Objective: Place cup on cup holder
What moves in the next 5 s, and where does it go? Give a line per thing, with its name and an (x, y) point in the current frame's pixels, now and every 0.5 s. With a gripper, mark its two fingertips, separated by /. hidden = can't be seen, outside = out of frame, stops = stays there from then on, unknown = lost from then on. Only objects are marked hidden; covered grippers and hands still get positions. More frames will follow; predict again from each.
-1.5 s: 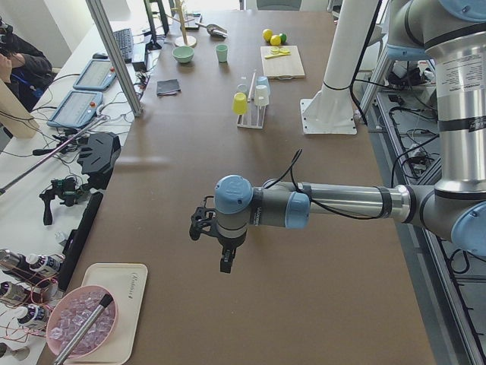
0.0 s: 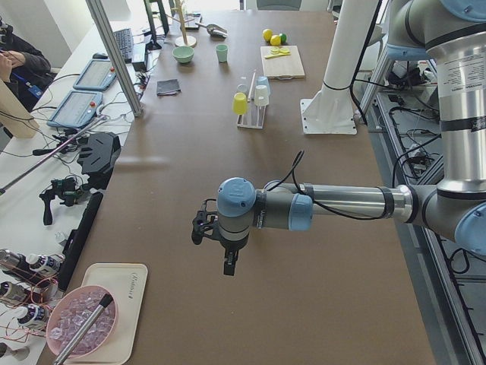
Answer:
robot's left gripper: (230, 269)/(235, 241) (230, 271)/(235, 243) (230, 273)/(235, 245) (225, 266)/(233, 240) (206, 241)/(220, 223) (187, 211)/(205, 203) (183, 194)/(205, 192) (195, 173)/(218, 175) (224, 173)/(245, 175) (238, 183)/(259, 184) (242, 188)/(263, 188)
robot's right gripper: (242, 4)/outside (243, 4)/(247, 0) (241, 4)/outside (240, 4)/outside (240, 4)/outside (240, 4)/outside (241, 5)/outside (238, 4)/outside (231, 6)/outside (227, 9)/(225, 2) (224, 14)/(220, 6)

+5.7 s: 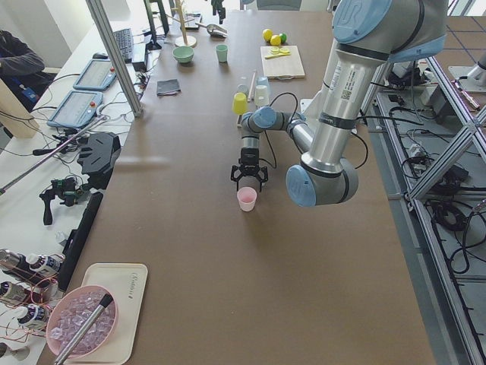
pink cup: (247, 198) (247, 198) (247, 198) (247, 199) (247, 200) (247, 201) (247, 203) (243, 202) (236, 199) (221, 181) (211, 161)
robot's left gripper: (238, 192)/(259, 193) (238, 196)/(258, 197) (238, 200)/(258, 201) (238, 203)/(259, 204) (238, 208)/(260, 208) (237, 210)/(258, 210) (236, 212)/(257, 213) (235, 213)/(252, 214) (231, 211)/(248, 212) (212, 192)/(229, 194) (195, 162)/(212, 166)
robot's right gripper: (222, 24)/(216, 16) (223, 32)/(216, 23) (224, 38)/(216, 28) (225, 41)/(218, 32) (224, 44)/(215, 36) (223, 45)/(214, 39) (219, 49)/(209, 43) (220, 53)/(210, 47) (221, 53)/(211, 48) (225, 53)/(214, 47) (225, 53)/(214, 49)

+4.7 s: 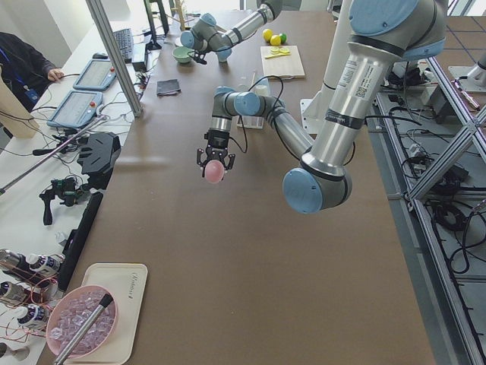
pink cup: (214, 171) (210, 155) (206, 140) (208, 122) (216, 102) (224, 82) (233, 78) (244, 79) (254, 80) (259, 84) (261, 88)
robot's left gripper: (205, 180)/(221, 182) (193, 155)/(209, 159) (191, 139)/(207, 143) (190, 129)/(204, 133) (190, 107)/(204, 109) (209, 83)/(223, 84) (240, 69)/(254, 68) (253, 76)/(267, 75) (252, 78)/(265, 79) (257, 81)/(270, 84) (258, 84)/(271, 86)
robot's right gripper: (225, 53)/(214, 48) (226, 54)/(214, 50) (228, 56)/(216, 52) (229, 56)/(217, 53) (228, 55)/(216, 52) (229, 55)/(217, 52) (229, 54)/(217, 52) (230, 54)/(217, 51) (230, 54)/(218, 52) (229, 53)/(220, 51) (229, 44)/(220, 42)

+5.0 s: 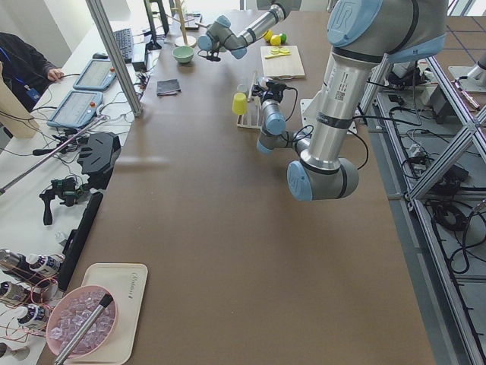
pink cup: (261, 88) (261, 91) (260, 93) (260, 94) (260, 96) (260, 101) hidden hidden hidden hidden hidden
green cup: hidden hidden (212, 44) (206, 47) (201, 50) (201, 53) (202, 55) (204, 56) (208, 59) (213, 62) (221, 65)
robot's left gripper: (258, 84)/(271, 86) (257, 87)/(270, 89) (257, 89)/(269, 91) (256, 90)/(269, 92) (256, 90)/(269, 93) (254, 90)/(271, 93) (254, 87)/(271, 90) (248, 80)/(265, 83) (227, 86)/(244, 88) (206, 103)/(224, 103) (196, 140)/(214, 138)
robot's right gripper: (229, 44)/(220, 43) (226, 43)/(216, 41) (220, 45)/(210, 43) (212, 50)/(203, 47) (208, 54)/(199, 51) (209, 57)/(200, 55) (209, 61)/(200, 59) (209, 62)/(200, 60) (212, 59)/(203, 58) (221, 67)/(211, 66) (227, 65)/(217, 65)

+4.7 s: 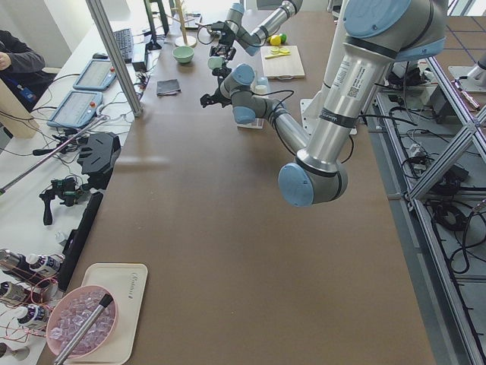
green cup: (216, 63) (224, 66) (233, 69) (238, 71) (239, 72) (240, 72) (241, 72) (243, 77) (245, 81) stops
robot's left gripper: (201, 116)/(218, 115) (196, 154)/(213, 151) (193, 187)/(208, 179) (207, 228)/(215, 209) (221, 251)/(221, 225) (226, 260)/(229, 233) (217, 264)/(227, 239) (213, 269)/(222, 242) (216, 261)/(221, 234) (215, 259)/(220, 232) (215, 257)/(220, 230)
robot's right gripper: (224, 68)/(214, 67) (230, 65)/(219, 64) (239, 70)/(228, 69) (243, 74)/(232, 73) (246, 77)/(234, 75) (246, 76)/(234, 74) (247, 76)/(235, 74) (248, 74)/(235, 73) (250, 73)/(234, 71) (245, 67)/(229, 66) (237, 58)/(224, 57)

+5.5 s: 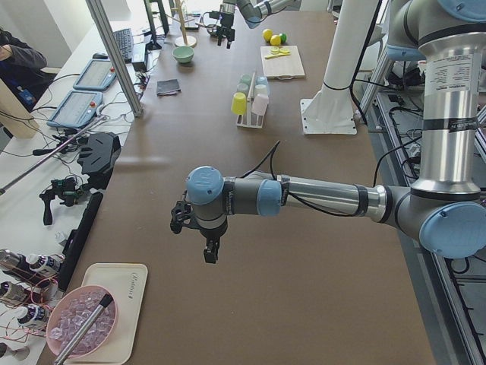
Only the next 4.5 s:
robot's right gripper: (229, 51)/(220, 49) (224, 40)/(221, 35) (226, 26)/(227, 19) (232, 11)/(234, 5) (236, 3)/outside (237, 2)/outside stops

